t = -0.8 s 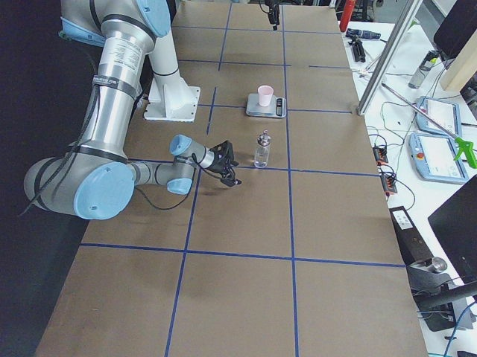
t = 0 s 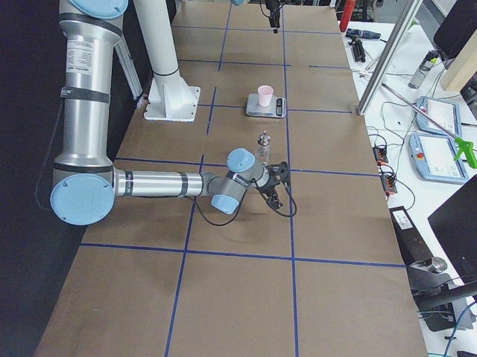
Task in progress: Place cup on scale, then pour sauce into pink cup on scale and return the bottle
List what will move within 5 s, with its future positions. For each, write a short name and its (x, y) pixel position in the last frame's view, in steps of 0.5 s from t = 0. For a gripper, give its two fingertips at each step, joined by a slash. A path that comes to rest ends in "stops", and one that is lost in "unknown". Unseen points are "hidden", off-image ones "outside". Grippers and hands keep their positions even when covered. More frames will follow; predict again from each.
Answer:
robot's left gripper: (278, 29)/(276, 34) (283, 26)/(281, 31) (287, 14)/(284, 18) (285, 1)/(281, 7) outside/(275, 6) outside/(274, 6) (274, 1)/(271, 7) outside/(273, 3) outside stops
robot's right gripper: (278, 185)/(281, 205) (289, 200)/(295, 222) (275, 220)/(285, 243) (267, 227)/(278, 252) (259, 231)/(268, 257) (264, 224)/(271, 250) (264, 224)/(271, 250) (265, 223)/(272, 249) (268, 219)/(275, 245) (267, 219)/(274, 244) (262, 216)/(269, 242)

